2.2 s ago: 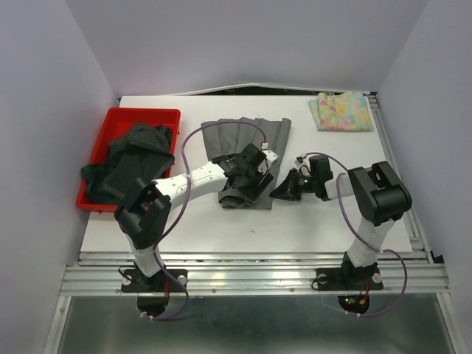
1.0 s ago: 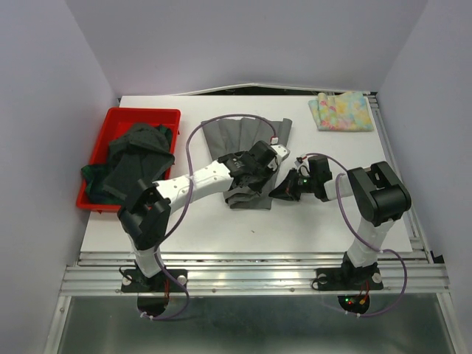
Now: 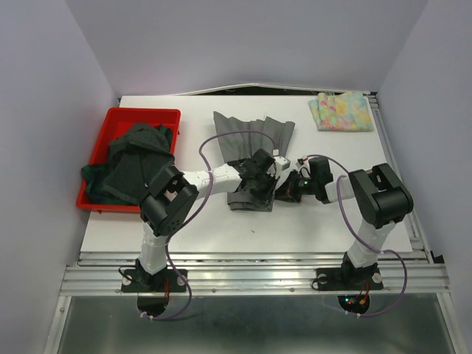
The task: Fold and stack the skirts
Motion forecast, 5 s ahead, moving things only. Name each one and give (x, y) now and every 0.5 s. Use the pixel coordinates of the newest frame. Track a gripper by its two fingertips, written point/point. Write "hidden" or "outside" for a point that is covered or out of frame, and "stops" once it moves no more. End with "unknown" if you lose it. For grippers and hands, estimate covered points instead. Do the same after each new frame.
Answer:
grey pleated skirt: (252, 159) (252, 158) (251, 158) (251, 158) (250, 158) (251, 148) (258, 143) (258, 146) (259, 147) (259, 152) (256, 162)
robot's left gripper: (271, 200)/(271, 200) (268, 199)/(271, 202) (266, 199)/(273, 204) (265, 199)/(273, 204) (265, 199)/(273, 204) (265, 197)/(273, 202) (263, 199)/(271, 204) (257, 183)/(270, 193) (246, 181)/(254, 183) (247, 185)/(252, 186) (248, 199)/(254, 201)
robot's right gripper: (270, 196)/(270, 196) (275, 186)/(277, 187) (284, 120)/(288, 122) (272, 130)/(278, 134) (268, 131)/(268, 131) (277, 113)/(277, 113) (288, 114)/(288, 114) (290, 129)/(290, 129) (283, 128)/(289, 129) (268, 106)/(281, 108) (243, 141)/(249, 145)

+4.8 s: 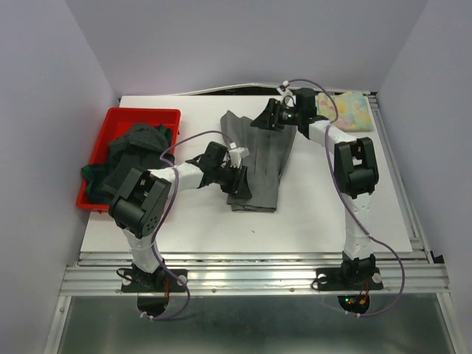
grey pleated skirt: (257, 159) (255, 166) (255, 168) (253, 169) (251, 170) (250, 172) (253, 183) (261, 196) (265, 204) stops
robot's left gripper: (246, 195)/(252, 196) (242, 193)/(253, 199) (239, 186)/(248, 210) (247, 207)/(247, 229) (253, 197)/(255, 215) (248, 203)/(248, 204) (256, 216)/(256, 217) (264, 235)/(265, 236) (272, 219)/(273, 220) (269, 203)/(269, 204) (270, 200)/(270, 201)
robot's right gripper: (250, 124)/(258, 126) (243, 150)/(248, 154) (244, 143)/(250, 145) (242, 173)/(247, 175) (243, 175)/(246, 176) (242, 178)/(245, 179) (237, 173)/(245, 174) (245, 149)/(255, 147) (247, 169)/(249, 168) (242, 189)/(243, 189) (239, 193)/(240, 193)

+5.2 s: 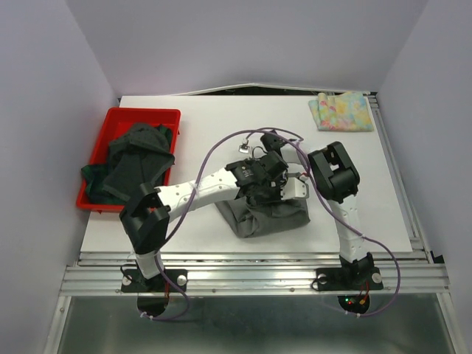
grey pleated skirt: (264, 206) (264, 206) (265, 206) (264, 205) (264, 204) (263, 204) (263, 203) (259, 191) stops
robot's left gripper: (270, 197)/(270, 198) (267, 190)/(267, 195) (255, 169)/(259, 189) (243, 161)/(251, 182) (252, 193)/(258, 213) (259, 193)/(261, 195) (252, 195)/(255, 195) (244, 177)/(255, 181) (195, 131)/(217, 149) (220, 182)/(229, 190) (257, 189)/(262, 191)
robot's right gripper: (239, 194)/(240, 194) (239, 194)/(240, 195) (235, 195)/(237, 195) (229, 185)/(232, 185) (235, 157)/(241, 157) (277, 136)/(280, 135) (273, 180)/(275, 181) (272, 169)/(278, 171) (290, 149)/(309, 145) (290, 183)/(306, 177) (291, 195)/(307, 199)

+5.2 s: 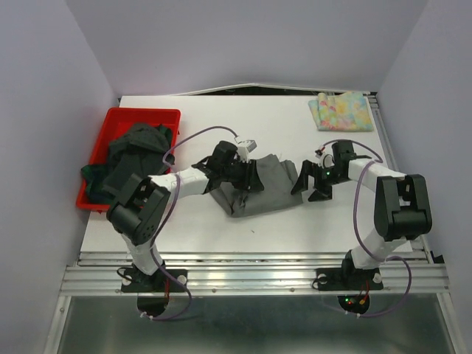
grey pleated skirt: (257, 187) (257, 185) (257, 184) (257, 184) (257, 183) (257, 181) (256, 176) (268, 156) (288, 126) (308, 111) (327, 100)
robot's left gripper: (258, 186)/(263, 187) (252, 184)/(256, 184) (252, 184)/(256, 183) (253, 184)/(256, 183) (253, 184)/(256, 183) (254, 183)/(258, 182) (255, 177)/(260, 177) (228, 146)/(243, 149) (214, 135)/(230, 140) stops
robot's right gripper: (291, 193)/(307, 200) (284, 187)/(296, 197) (296, 191)/(305, 207) (292, 200)/(298, 218) (283, 179)/(288, 193) (273, 168)/(282, 176) (279, 169)/(279, 169) (288, 149)/(289, 149) (310, 114)/(311, 114) (328, 90)/(328, 90) (339, 89)/(340, 89)

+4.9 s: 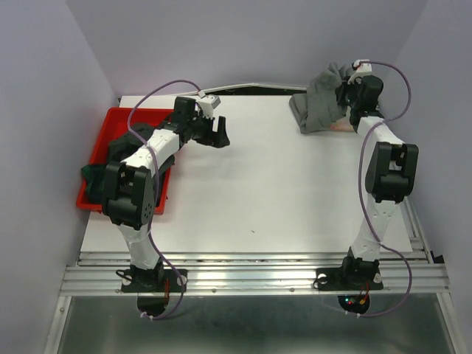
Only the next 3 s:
grey pleated skirt: (324, 101) (336, 94) (339, 105) stops
robot's left gripper: (214, 138)/(229, 143) (213, 139)/(230, 144) (211, 139)/(228, 144) (209, 140)/(226, 146) (206, 137)/(223, 144) (200, 127)/(219, 133) (188, 129)/(209, 136)
robot's right gripper: (337, 89)/(338, 89) (352, 82)/(353, 82) (359, 99)/(360, 99) (360, 103)/(365, 104) (360, 93)/(379, 97) (362, 80)/(383, 83) (336, 140)/(355, 140)

